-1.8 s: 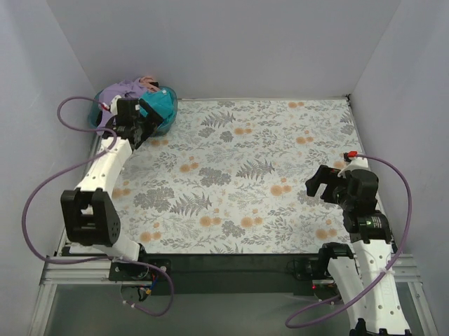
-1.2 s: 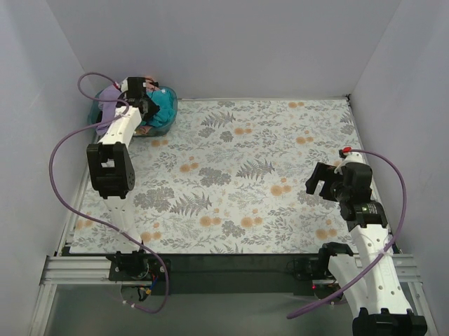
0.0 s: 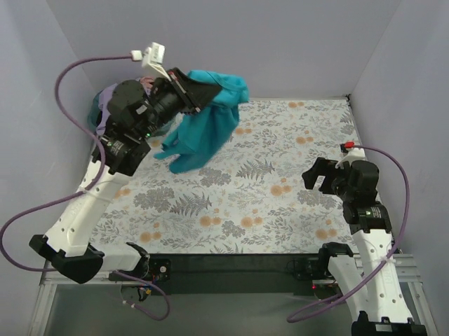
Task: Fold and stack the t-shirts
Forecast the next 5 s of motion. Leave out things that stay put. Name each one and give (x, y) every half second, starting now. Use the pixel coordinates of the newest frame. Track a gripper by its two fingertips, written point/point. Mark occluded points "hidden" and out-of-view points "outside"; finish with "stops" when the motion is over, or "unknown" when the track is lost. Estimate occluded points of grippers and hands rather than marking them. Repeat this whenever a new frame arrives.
teal t-shirt: (206, 121) (226, 157) (214, 160) (213, 159) (214, 157) (215, 156) (217, 157) (229, 167) (237, 173) (240, 180) (244, 188)
robot's left gripper: (219, 85)/(221, 85) (199, 128)/(220, 115) (160, 174)/(179, 156) (172, 196)/(190, 180) (194, 204)/(215, 192) (203, 195)/(219, 187) (206, 190)/(207, 190) (179, 161)/(180, 160) (116, 119)/(116, 118) (117, 111)/(117, 111) (170, 117)/(188, 102)
robot's right gripper: (303, 173)/(326, 176) (307, 176)/(331, 179) (266, 191)/(288, 190) (261, 183)/(266, 183) (267, 168)/(267, 168) (273, 173)/(273, 173) (277, 175)/(277, 175) (301, 161)/(301, 161) (372, 127)/(372, 127) (390, 128)/(390, 128) (328, 129)/(328, 129)

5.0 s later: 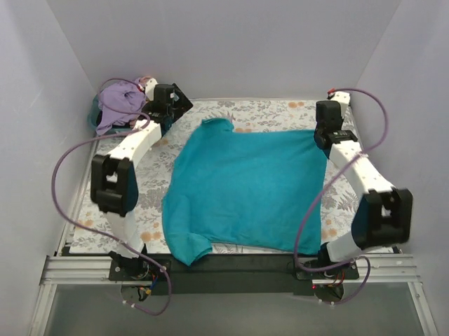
teal t-shirt: (244, 188) (245, 187) (246, 183) (246, 183) (249, 172) (248, 168) stops
robot's left gripper: (171, 118)/(189, 103) (177, 123)/(197, 110) (192, 132)/(212, 123) (199, 128)/(218, 121) (196, 121)/(214, 113) (192, 123)/(210, 114) (191, 191)/(212, 181) (183, 233)/(202, 221) (196, 235)/(201, 231) (199, 231)/(200, 230) (200, 224)/(201, 223)
robot's right gripper: (327, 131)/(328, 132) (304, 136)/(327, 141) (297, 159)/(319, 164) (292, 147)/(311, 152) (288, 128)/(306, 133) (292, 131)/(312, 136) (298, 193)/(319, 203) (299, 199)/(319, 209) (302, 200)/(322, 211) (306, 202)/(326, 215) (306, 203)/(320, 215)

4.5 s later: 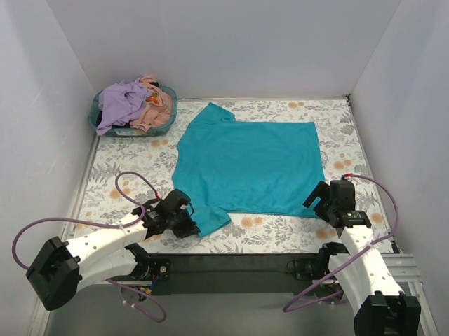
teal t-shirt: (248, 168) (248, 167) (249, 165) (250, 163) (249, 158) (249, 153) (248, 152) (248, 152) (244, 165) (242, 183) (243, 186)
robot's left gripper: (199, 231)/(200, 230) (200, 224)/(201, 223) (204, 211)/(205, 210) (203, 185)/(205, 185) (201, 159)/(202, 158) (202, 146)/(203, 146) (193, 142)/(210, 129) (190, 168)/(207, 155) (184, 192)/(200, 177) (173, 213)/(190, 196) (179, 152)/(198, 137)
robot's right gripper: (306, 202)/(326, 215) (306, 203)/(320, 215) (311, 210)/(311, 210) (311, 202)/(311, 202) (311, 182)/(311, 182) (310, 167)/(310, 167) (299, 151)/(317, 159) (292, 163)/(312, 170) (292, 180)/(311, 187) (295, 200)/(313, 210) (303, 166)/(324, 175)

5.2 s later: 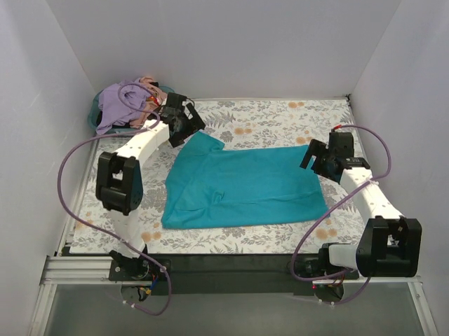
teal t-shirt: (243, 186) (243, 186) (243, 186) (243, 186) (244, 186) (244, 186) (245, 186) (246, 188) (247, 195) (247, 198) (246, 199)
robot's left gripper: (183, 142)/(202, 129) (189, 134)/(204, 127) (191, 133)/(202, 130) (198, 134)/(199, 134) (196, 137)/(197, 137) (196, 137)/(197, 137) (195, 140)/(196, 140) (192, 147)/(193, 147) (190, 174)/(191, 173) (187, 188)/(188, 187) (185, 213)/(199, 205)
robot's right gripper: (302, 164)/(323, 173) (302, 166)/(324, 174) (302, 168)/(323, 176) (302, 169)/(323, 178) (298, 145)/(318, 152) (301, 144)/(311, 147) (307, 146)/(307, 146) (309, 151)/(309, 151) (314, 163)/(314, 163) (316, 169)/(316, 169) (308, 185)/(330, 191)

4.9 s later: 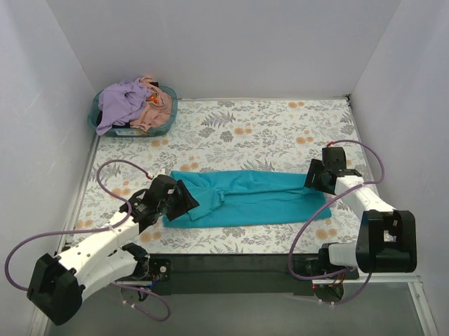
teal t-shirt: (246, 199) (246, 199) (246, 198) (240, 199) (238, 198) (239, 194) (248, 182) (250, 178) stops
robot's left gripper: (186, 211)/(198, 204) (187, 210)/(208, 198) (189, 208)/(210, 196) (183, 209)/(203, 196) (179, 210)/(199, 196) (185, 192)/(205, 178) (226, 134)/(243, 125) (234, 129)/(251, 121) (233, 129)/(251, 121) (220, 187)/(243, 181) (210, 241)/(233, 235)
robot's right gripper: (309, 184)/(327, 190) (297, 174)/(318, 179) (285, 182)/(306, 185) (296, 199)/(319, 204) (280, 193)/(299, 197) (277, 197)/(295, 200) (252, 225)/(268, 224) (236, 248)/(252, 241) (240, 226)/(260, 220) (263, 221)/(286, 220) (269, 237)/(288, 236)

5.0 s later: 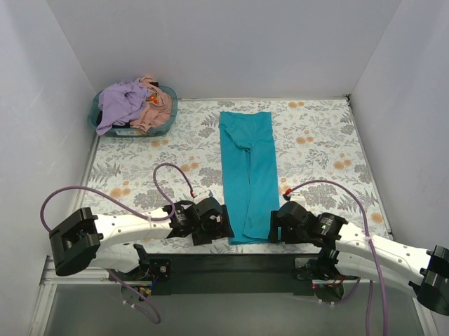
teal t-shirt: (250, 178) (250, 178) (250, 178) (251, 181) (251, 171) (251, 159) (252, 154) (252, 150) stops
robot's left gripper: (211, 241)/(233, 235) (229, 239)/(235, 237) (229, 241)/(231, 240) (225, 242)/(227, 242) (237, 218)/(238, 217) (233, 177)/(235, 176) (233, 157)/(235, 157) (225, 154)/(231, 151) (214, 160)/(235, 150) (192, 195)/(212, 182) (189, 196)/(210, 184)
robot's right gripper: (268, 237)/(288, 237) (268, 235)/(284, 236) (277, 237)/(277, 237) (278, 242)/(278, 242) (276, 217)/(276, 217) (276, 173)/(276, 173) (273, 153)/(273, 153) (270, 144)/(270, 144) (257, 141)/(276, 144) (234, 147)/(251, 148) (237, 127)/(254, 128)

